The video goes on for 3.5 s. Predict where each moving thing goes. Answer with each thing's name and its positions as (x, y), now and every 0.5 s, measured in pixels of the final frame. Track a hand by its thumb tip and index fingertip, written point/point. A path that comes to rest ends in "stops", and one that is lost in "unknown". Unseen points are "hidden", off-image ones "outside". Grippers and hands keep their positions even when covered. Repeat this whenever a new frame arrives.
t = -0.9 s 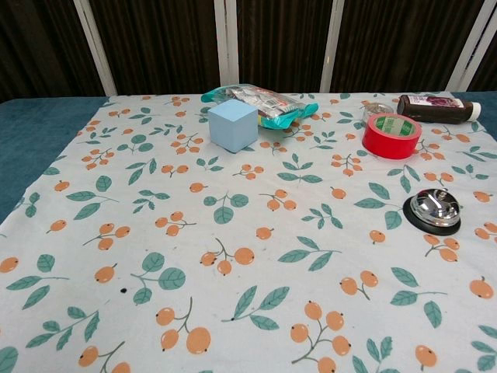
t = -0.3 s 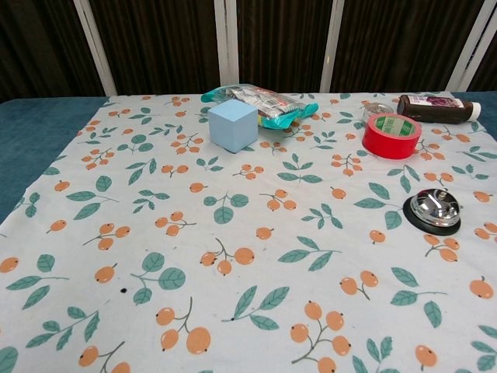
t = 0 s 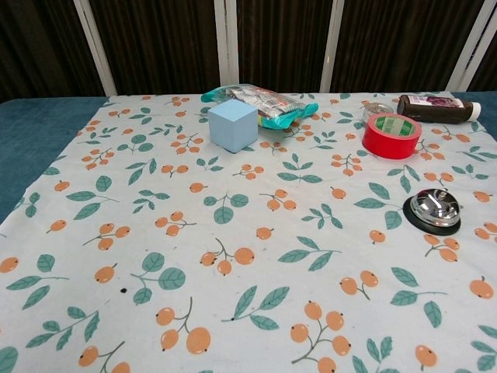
robot hand: outside outside (466, 159)/(415, 131) (431, 170)/(389, 144) (405, 181)/(367, 155) (391, 170)/(352, 139) (482, 68)/(408, 33) outside

